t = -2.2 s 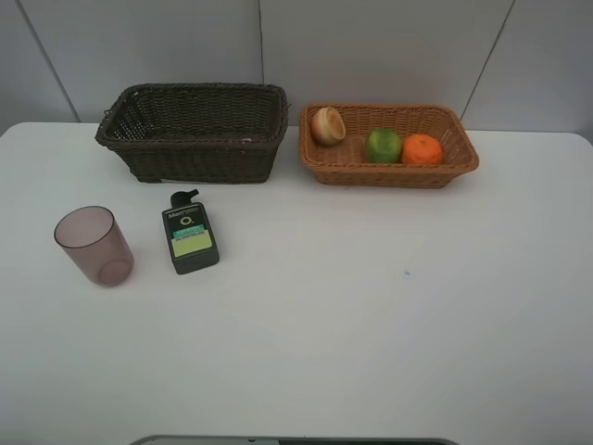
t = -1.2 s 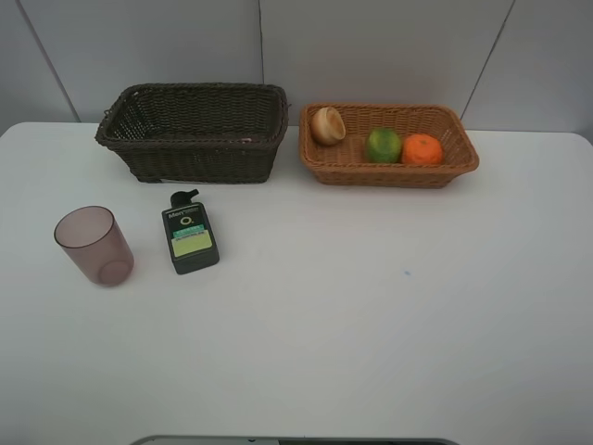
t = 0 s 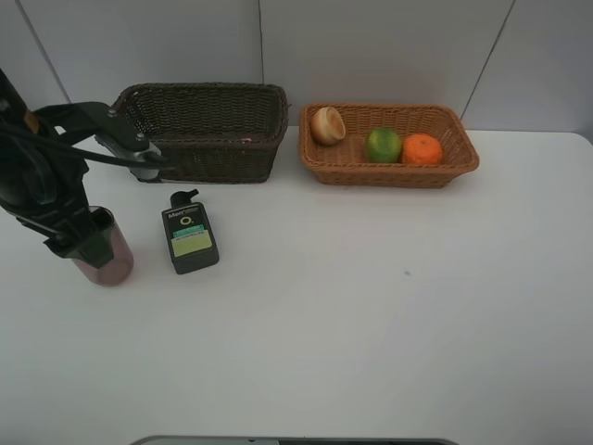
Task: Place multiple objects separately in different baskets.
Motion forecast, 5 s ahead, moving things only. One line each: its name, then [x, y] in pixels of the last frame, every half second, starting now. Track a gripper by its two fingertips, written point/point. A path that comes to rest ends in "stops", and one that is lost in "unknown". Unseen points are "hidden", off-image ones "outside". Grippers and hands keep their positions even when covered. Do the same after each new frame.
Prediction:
translucent pink cup: [95, 246] [95, 246] [95, 246] [95, 246] [100, 245] [102, 245] [99, 233] [96, 173] [113, 148] [135, 136] [157, 124]
left gripper: [105, 264]/[64, 223] [122, 272]/[76, 230] [139, 280]/[89, 237] [139, 288]/[90, 244] [138, 283]/[95, 247] [138, 281]/[97, 248] [140, 266]/[94, 236] [136, 189]/[84, 168] [139, 161]/[108, 145] [145, 148]/[141, 137] [150, 136]/[175, 129]

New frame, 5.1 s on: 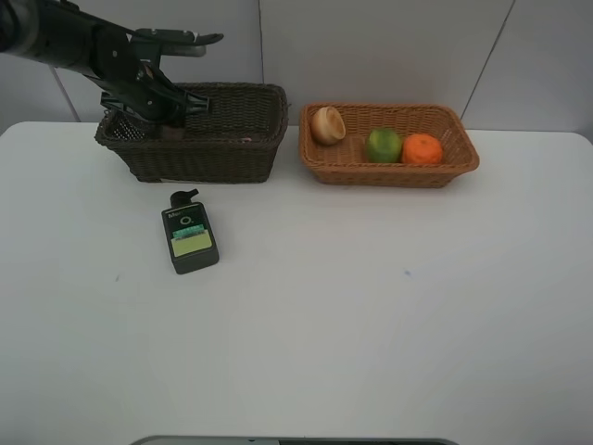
left gripper: [151, 133]/[183, 127] [144, 124]/[192, 120] [141, 108]/[206, 105] [141, 114]/[214, 105] [148, 177]/[216, 168] [154, 227]/[219, 215] [150, 236]/[213, 224] [155, 237]/[218, 218] [157, 242]/[218, 222] [162, 251]/[220, 233] [165, 253]/[218, 238]

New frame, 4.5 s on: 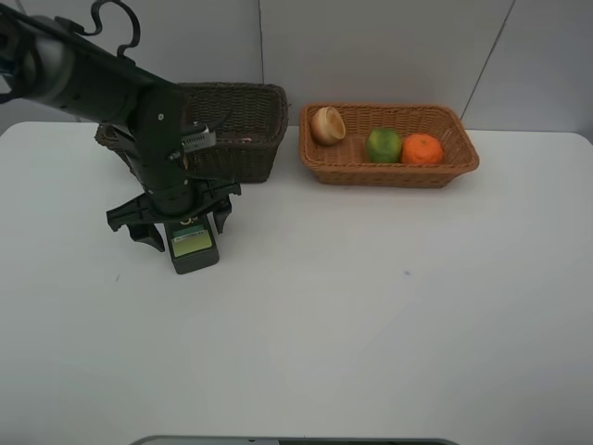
black pump bottle with green label: [190, 235] [189, 235] [188, 235] [188, 235] [183, 203] [187, 134] [196, 57] [208, 74] [218, 91] [218, 109] [211, 126]
left gripper: [162, 251]/[221, 234] [165, 253]/[218, 238] [168, 255]/[215, 242] [169, 256]/[214, 243] [160, 223]/[213, 212] [166, 161]/[215, 153] [176, 94]/[219, 89] [189, 105]/[229, 103] [199, 116]/[237, 117] [200, 126]/[238, 127] [196, 120]/[242, 119]

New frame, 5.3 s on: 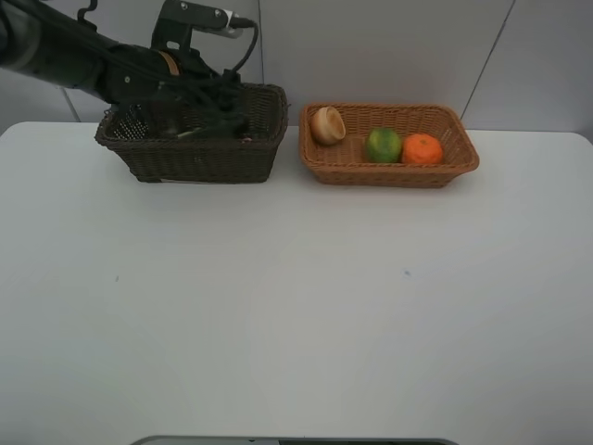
left gripper: [195, 117]/[244, 115] [152, 106]/[204, 101] [55, 128]/[114, 123] [0, 141]/[54, 146] outside outside outside outside outside outside outside

